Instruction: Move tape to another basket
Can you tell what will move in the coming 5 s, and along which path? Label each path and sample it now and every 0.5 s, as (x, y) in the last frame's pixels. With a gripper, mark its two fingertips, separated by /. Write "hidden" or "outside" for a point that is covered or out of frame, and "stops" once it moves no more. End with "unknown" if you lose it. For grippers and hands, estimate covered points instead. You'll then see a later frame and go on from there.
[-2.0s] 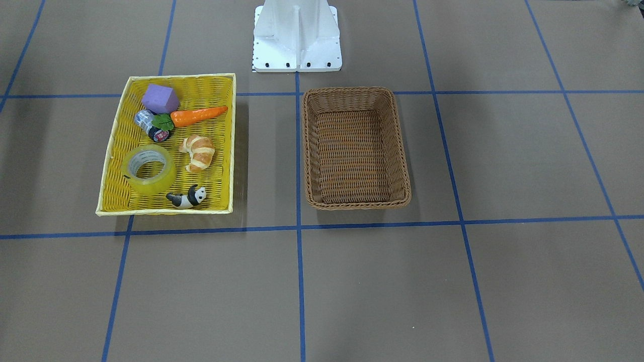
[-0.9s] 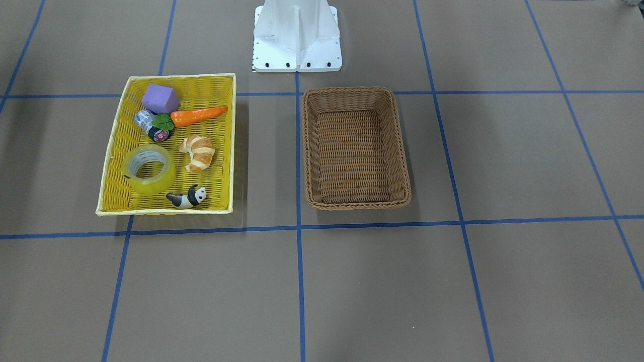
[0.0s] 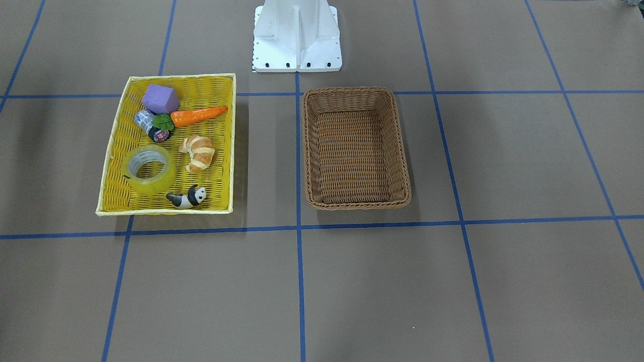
yellow tape roll: (149, 169) (149, 169) (149, 169) (149, 169) (134, 173) (118, 178) (103, 183) (136, 180) (170, 177) (236, 160) (299, 143)
robot's left gripper: outside outside outside outside outside outside outside outside (615, 144)/(570, 113) (520, 142)/(481, 104) (449, 144)/(416, 104)
robot's right gripper: outside (43, 165)/outside (113, 172)/(74, 193) (139, 179)/(104, 199) (147, 179)/(121, 195) (131, 186)/(123, 191) (85, 196)/(74, 201) (99, 201)/(87, 206) (152, 189)/(142, 195) (232, 174)/(222, 180) (290, 152)/(281, 158)

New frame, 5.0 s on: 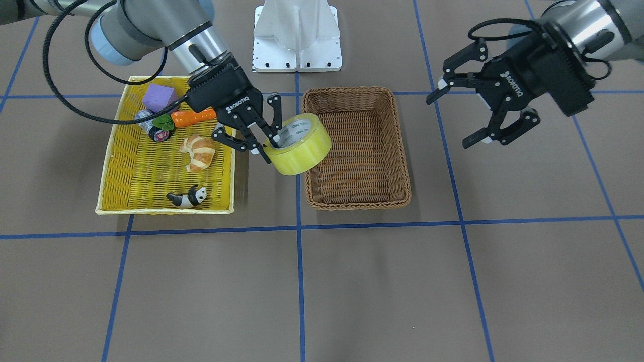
yellow tape roll: (298, 144) (315, 132) (332, 120) (340, 116) (343, 115) (342, 118) (343, 121) (352, 129) (349, 143) (343, 157) (348, 161)
robot's left gripper: (454, 143)/(421, 104) (405, 142)/(374, 104) (384, 129)/(356, 90) (379, 127)/(351, 88) (370, 122)/(348, 91) (367, 121)/(350, 98) (372, 124)/(355, 103) (380, 131)/(365, 115) (365, 146)/(352, 135) (364, 156)/(353, 146) (380, 160)/(362, 142)
robot's right gripper: (287, 154)/(277, 160) (310, 140)/(301, 146) (321, 131)/(312, 138) (325, 126)/(316, 132) (335, 114)/(314, 130) (329, 98)/(291, 128) (257, 141)/(214, 164) (110, 207)/(59, 220) outside outside outside

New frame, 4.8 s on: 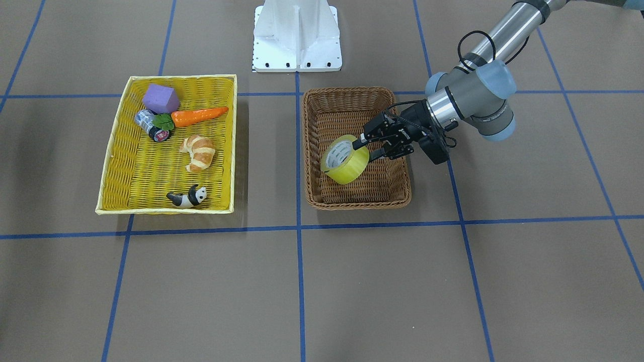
yellow tape roll: (345, 159) (354, 165) stops
robot's left gripper: (371, 158)/(356, 144) (402, 171)/(382, 150) (490, 209)/(461, 187) (630, 224)/(584, 207) outside outside outside outside outside outside outside

